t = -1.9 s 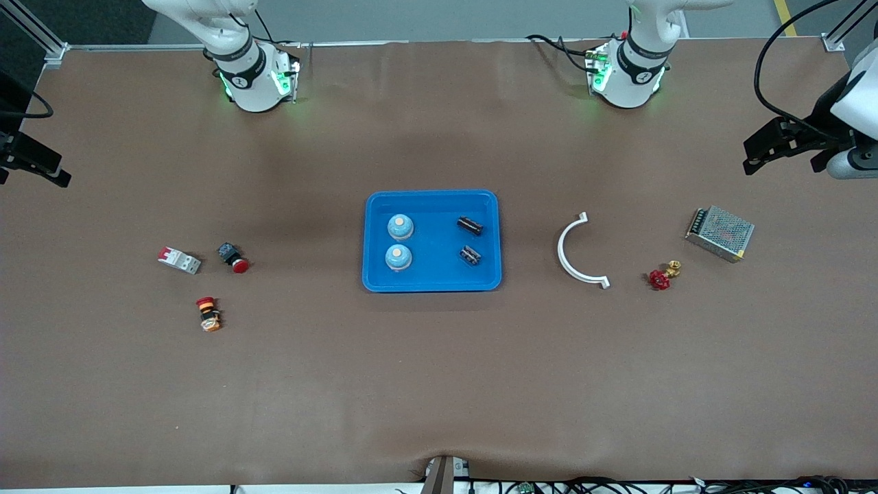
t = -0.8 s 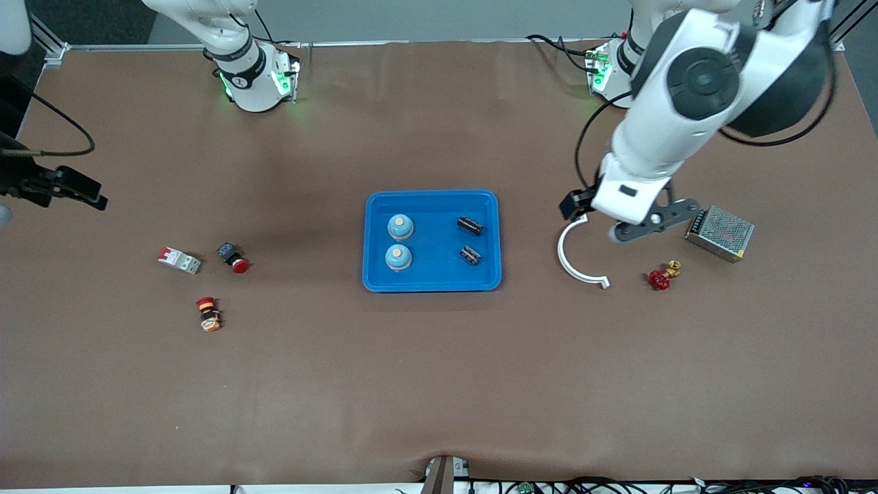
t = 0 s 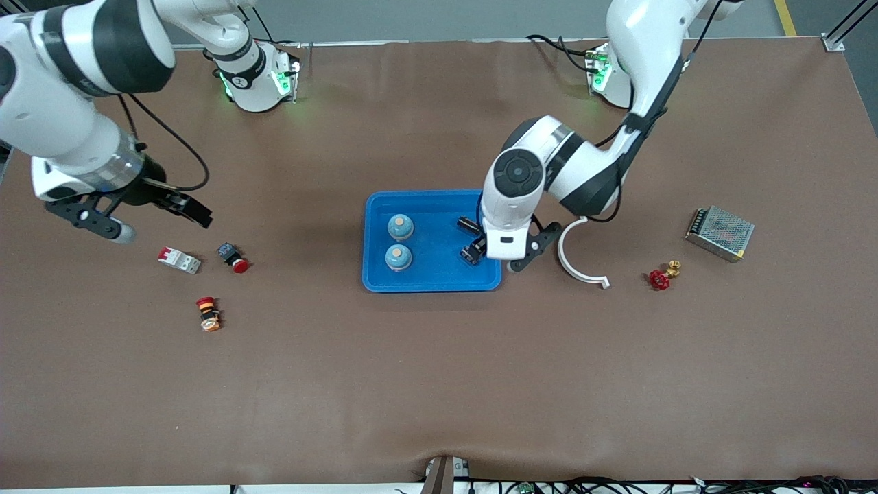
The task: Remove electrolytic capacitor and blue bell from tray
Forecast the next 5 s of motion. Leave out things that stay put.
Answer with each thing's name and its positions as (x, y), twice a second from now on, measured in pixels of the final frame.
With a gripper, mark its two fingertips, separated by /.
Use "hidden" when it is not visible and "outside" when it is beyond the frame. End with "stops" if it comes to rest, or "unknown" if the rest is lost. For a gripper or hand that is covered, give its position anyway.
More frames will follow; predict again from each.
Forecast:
blue bell: (399, 226) (399, 226) (399, 226) (399, 226) (399, 226) (399, 226) (399, 226) (399, 226) (399, 226) (397, 227) (352, 231)
robot's left gripper: (481, 253)/(509, 227) (466, 258)/(487, 237) (460, 261)/(479, 242) (466, 258)/(475, 249) (481, 266)/(491, 258) (550, 264)/(562, 255) (608, 255)/(620, 248) (607, 238)/(618, 232) (604, 238)/(617, 231) (598, 252)/(627, 234) (570, 261)/(599, 239)
robot's right gripper: (168, 205)/(208, 223) (236, 205)/(272, 224) (313, 203)/(353, 210) (342, 226)/(379, 231) (365, 225)/(401, 227) (377, 223)/(411, 225) (380, 224)/(413, 226) (385, 226)/(419, 228) (395, 225)/(417, 226) (393, 225)/(415, 227) (357, 224)/(382, 226)

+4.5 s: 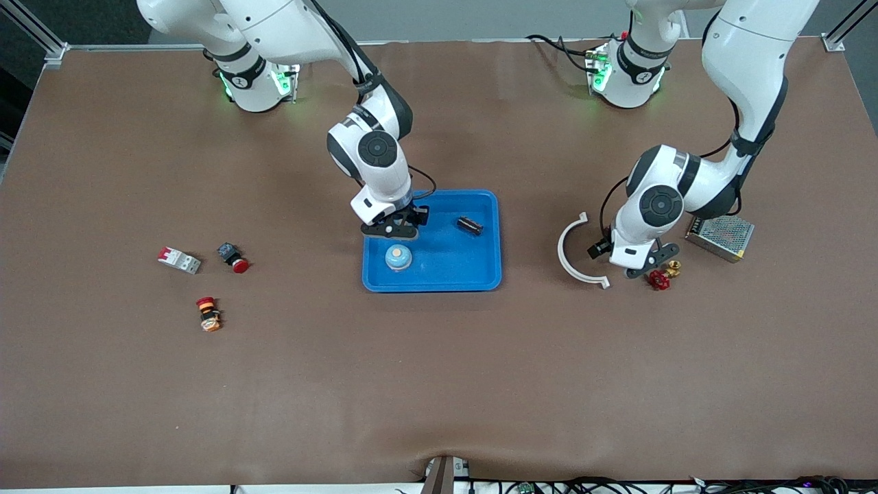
blue bell: (399, 226) (354, 231) (295, 238) (219, 250) (142, 262) (142, 287) (150, 299) (160, 307) stops
robot's left gripper: (598, 251)/(627, 233) (572, 261)/(601, 239) (510, 256)/(534, 230) (470, 250)/(489, 224) (460, 236)/(473, 216) (465, 232)/(472, 220) (468, 242)/(474, 233) (505, 268)/(513, 258) (555, 291)/(563, 281) (586, 303)/(593, 293) (588, 311)/(594, 301)
robot's right gripper: (393, 225)/(415, 227) (360, 224)/(384, 226) (267, 232)/(294, 230) (160, 240)/(187, 231) (125, 262)/(152, 252) (124, 293)/(150, 283) (135, 306)/(159, 297) (146, 310)/(169, 301) (148, 312)/(172, 303) (141, 311)/(176, 298) (180, 302)/(218, 299)

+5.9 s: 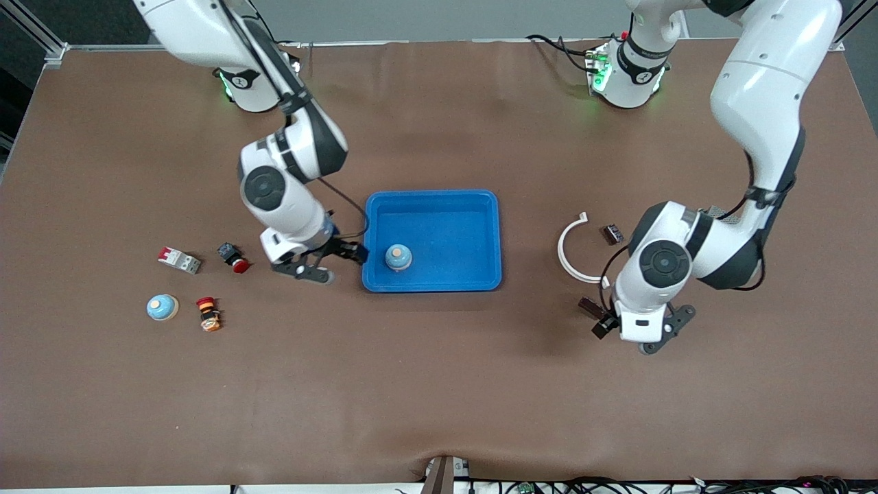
blue bell: (398, 257) (398, 257) (398, 257) (398, 257) (397, 257) (395, 261) (389, 264) (340, 275) (273, 276) (231, 254) (199, 235)
robot's left gripper: (604, 330)/(631, 304) (648, 323)/(687, 303) (692, 302)/(741, 286) (720, 286)/(775, 273) (732, 231)/(789, 221) (745, 203)/(801, 197) (745, 197)/(802, 192) stops
robot's right gripper: (324, 254)/(359, 261) (359, 240)/(394, 248) (374, 248)/(408, 257) (379, 252)/(412, 261) (382, 251)/(413, 260) (385, 256)/(407, 262) (380, 259)/(402, 266) (326, 270)/(352, 274) (259, 276)/(286, 276) (215, 255)/(240, 252) (182, 237)/(207, 231)

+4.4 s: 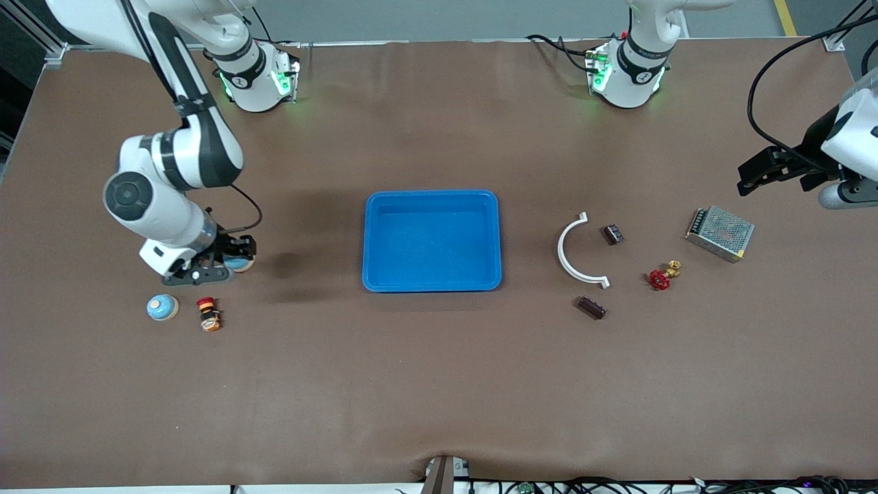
blue bell: (237, 258) (203, 237) (192, 228) stops
robot's left gripper: (743, 191)/(800, 186) (743, 191)/(801, 186) (741, 190)/(799, 186) (747, 188)/(806, 184) (764, 186)/(824, 181) (768, 175)/(827, 169) (766, 174)/(826, 168) (759, 173)/(818, 169) (761, 170)/(821, 165) (755, 161)/(815, 157) (755, 159)/(814, 155)
robot's right gripper: (223, 259)/(249, 256) (188, 239)/(212, 234) (180, 231)/(203, 225) (185, 228)/(208, 223) (177, 227)/(200, 222) (183, 231)/(205, 225) (185, 231)/(207, 225) (176, 228)/(210, 220) (148, 237)/(185, 227) (103, 270)/(146, 261) (51, 281)/(100, 279)

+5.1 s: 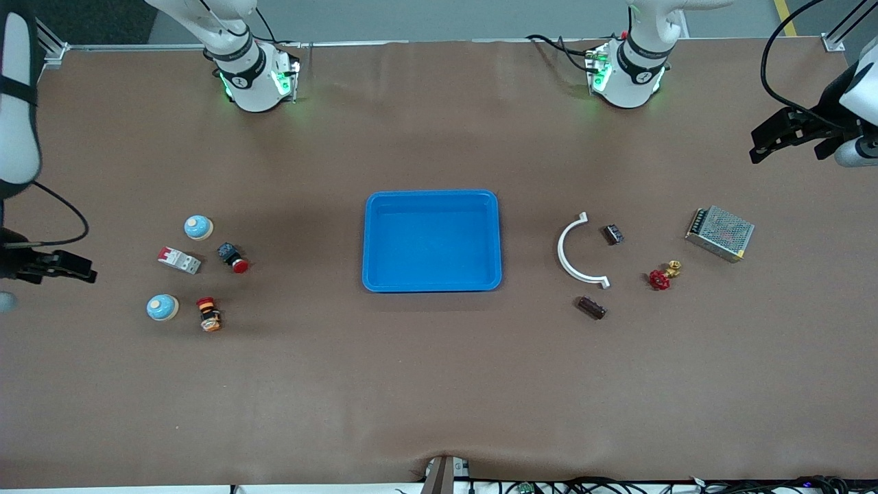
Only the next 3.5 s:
robot's right gripper: (43, 279)/(92, 278) outside/(37, 249) outside/(9, 212) outside/(24, 177) outside/(50, 176) stops

